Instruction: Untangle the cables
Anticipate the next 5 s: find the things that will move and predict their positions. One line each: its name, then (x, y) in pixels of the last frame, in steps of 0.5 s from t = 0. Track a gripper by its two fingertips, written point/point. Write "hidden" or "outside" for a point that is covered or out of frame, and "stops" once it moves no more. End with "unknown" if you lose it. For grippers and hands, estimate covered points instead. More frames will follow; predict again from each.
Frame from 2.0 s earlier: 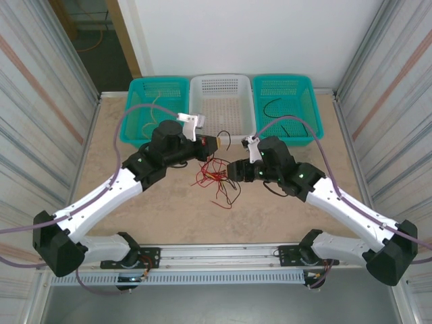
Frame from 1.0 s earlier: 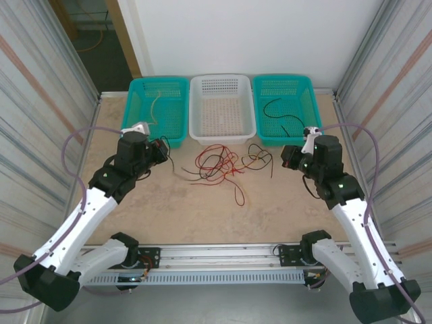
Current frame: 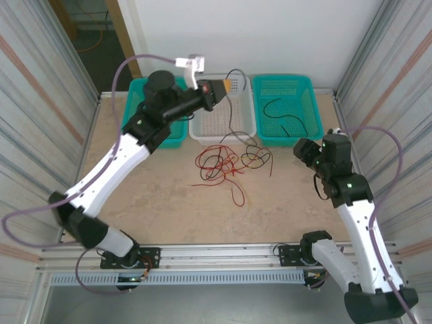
black cable: (232, 113) (253, 117) (274, 121) (278, 122) stops
black cable: (257, 157) (257, 157) (257, 157) (257, 157) (257, 157) (256, 162) (255, 170) (257, 174) (257, 175) (257, 175) hidden
black cable: (211, 167) (211, 167) (211, 167) (211, 167) (211, 167) (210, 171) (207, 182) (205, 190) (205, 192) (206, 190) (208, 179)
red cable: (217, 160) (217, 160) (217, 160) (217, 160) (217, 160) (216, 164) (213, 174) (212, 183) (212, 184) (215, 180) (223, 165)
red cable: (236, 162) (236, 162) (236, 162) (236, 162) (236, 162) (235, 168) (234, 178) (234, 184) (234, 186) (234, 185) (232, 180)
red cable: (222, 178) (222, 178) (222, 178) (222, 178) (222, 178) (221, 182) (220, 194) (219, 203) (219, 205) (220, 202) (219, 188)
yellow cable: (242, 177) (242, 177) (242, 177) (242, 177) (242, 177) (240, 182) (238, 193) (237, 201) (236, 203) (236, 201) (235, 188)
robot's left gripper: (229, 84)/(230, 84) (271, 56)/(271, 56) (260, 92)/(274, 89) (210, 110)/(224, 114) (179, 154)/(190, 155) (178, 156)/(186, 157) (181, 157)/(187, 157) (186, 161)/(192, 162) (191, 172)/(199, 172) (199, 180)/(213, 181) (208, 177)/(217, 178)
robot's right gripper: (301, 144)/(316, 153) (304, 158)/(318, 169) (300, 160)/(314, 170) (250, 166)/(265, 168) (229, 172)/(243, 170) (228, 177)/(234, 175) (224, 194)/(231, 191) (236, 166)/(248, 164) (225, 190)/(232, 189) (226, 182)/(227, 182) (227, 163)/(227, 163)

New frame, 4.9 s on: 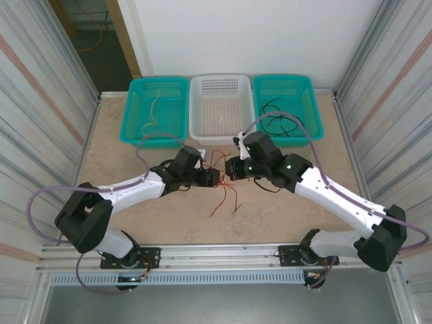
black cable: hidden (258, 163) (258, 163) (258, 163) (258, 163) (258, 163) (258, 163) (257, 163) (256, 163) (255, 163) (245, 167)
black cable: (208, 177) (207, 186) (199, 186) (193, 190) stops
red cable: (221, 170) (227, 145) (239, 137) (237, 136) (234, 134) (238, 132) (252, 126) (264, 121) (276, 115) (289, 109) (276, 107)
red cable: (231, 182) (236, 173) (233, 163) (233, 162) (232, 160) (232, 159) (233, 151) (229, 153) (223, 158) (217, 163) (216, 167)
robot's left gripper: (206, 176)/(218, 177) (202, 187)/(210, 188) (198, 184)/(210, 185) (196, 164)/(209, 170) (204, 154)/(217, 163) (212, 143)/(224, 151) (216, 143)/(216, 143) (184, 166)/(185, 166) (169, 177)/(170, 177) (180, 168)/(180, 168) (192, 158)/(193, 159)
robot's right gripper: (225, 167)/(226, 167) (246, 138)/(246, 138) (260, 125)/(261, 124) (257, 124)/(258, 124) (257, 121)/(257, 121) (259, 118)/(260, 118) (272, 114)/(273, 113) (322, 106)/(322, 106) (375, 113)/(376, 113) (328, 103)/(329, 103) (296, 104)/(297, 104)

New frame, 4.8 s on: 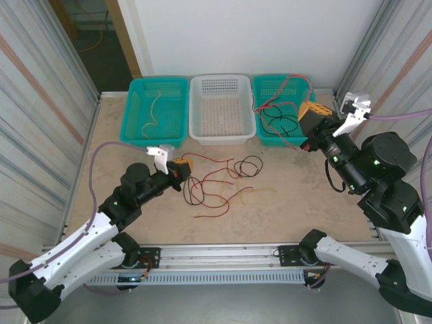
black cable: (248, 166) (242, 169) (242, 169) (240, 169) (234, 172) stops
red cable: (283, 107) (267, 108) (240, 120) (226, 126) stops
red cable: (217, 165) (215, 170) (214, 168) (215, 161) (215, 154) (210, 150) (205, 139) (211, 129) (218, 120) (221, 115) (223, 112)
robot's left gripper: (192, 161)/(192, 161) (193, 163)/(194, 163) (192, 165)/(193, 165) (188, 156)/(189, 156) (194, 134)/(194, 134) (193, 120)/(193, 120) (180, 98)/(181, 98) (188, 80)/(189, 81) (190, 63)/(190, 63) (194, 32)/(195, 32) (197, 41)/(198, 41)
robot's right gripper: (304, 104)/(305, 104) (287, 101)/(288, 101) (252, 92)/(252, 92) (233, 88)/(244, 91) (220, 130)/(235, 125) (215, 153)/(228, 150) (214, 163)/(227, 161) (224, 166)/(238, 167) (237, 164)/(252, 167) (250, 162)/(265, 166) (267, 164)/(281, 171)

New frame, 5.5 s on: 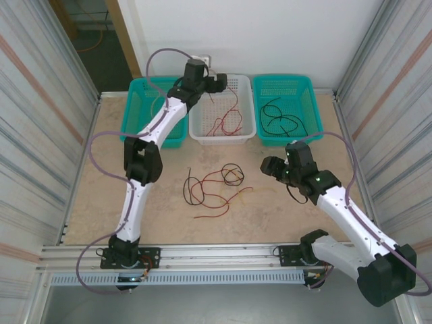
robot's left gripper: (201, 78)/(222, 78) (191, 76)/(216, 79) (172, 156)/(191, 156) (172, 167)/(185, 166) (175, 170)/(187, 169) (174, 170)/(185, 168) (168, 173)/(179, 171) (168, 175)/(179, 172) (168, 174)/(179, 172) (167, 174)/(178, 171) (174, 170)/(186, 167)
robot's right gripper: (265, 165)/(279, 171) (255, 161)/(273, 166) (244, 166)/(260, 169) (228, 175)/(241, 174) (230, 189)/(242, 187) (219, 195)/(227, 193) (222, 196)/(224, 195) (219, 176)/(228, 173) (224, 182)/(229, 180) (227, 184)/(227, 184) (223, 173)/(223, 173)

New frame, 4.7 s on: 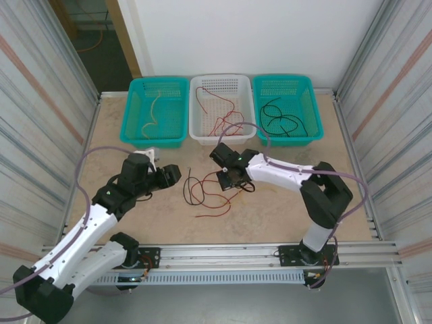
black cable: (236, 178) (229, 162) (222, 147) (215, 132) (215, 130) (216, 129) (216, 128) (223, 131) (233, 128) (280, 74) (285, 85)
robot's left gripper: (168, 174)/(180, 171) (178, 166)/(190, 163) (193, 165)/(206, 164) (202, 163)/(205, 163) (197, 163)/(204, 162) (201, 153)/(210, 153) (208, 147)/(212, 146) (216, 160)/(216, 160) (224, 175)/(225, 175) (203, 161)/(216, 168) (179, 163)/(195, 165)
robot's right gripper: (228, 181)/(228, 181) (220, 164)/(221, 164) (215, 143)/(215, 143) (221, 127)/(221, 127) (230, 116)/(230, 116) (226, 116)/(226, 115) (222, 118)/(222, 117) (232, 97)/(233, 97) (246, 70)/(247, 71) (282, 37)/(283, 38) (290, 69)/(296, 73)

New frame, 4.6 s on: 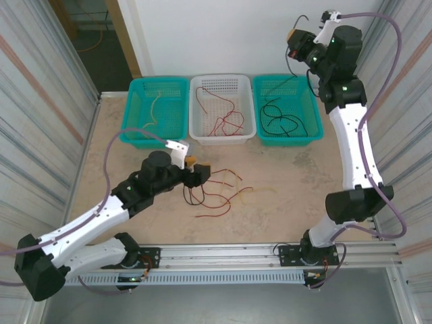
black cable: (289, 63) (284, 90) (279, 117) (279, 120) stops
black cable: (193, 190) (193, 190) (193, 190) (193, 190) (193, 190) (193, 190) (193, 190) (195, 185) (198, 175) (206, 161) (209, 160)
robot's left gripper: (196, 159)/(211, 166) (178, 164)/(194, 166) (173, 176)/(183, 174) (185, 189)/(189, 189) (181, 197)/(189, 196) (185, 181)/(189, 180) (185, 180)/(189, 180) (186, 179)/(186, 179) (188, 165)/(188, 165) (192, 151)/(192, 151) (196, 149)/(196, 149)
robot's right gripper: (292, 33)/(292, 33) (291, 76)/(297, 81) (274, 88)/(282, 92) (236, 159)/(245, 159) (231, 165)/(240, 165) (229, 165)/(237, 164) (229, 165)/(238, 164) (229, 164)/(238, 163) (229, 163)/(238, 162) (220, 155)/(231, 153) (210, 159)/(220, 156)

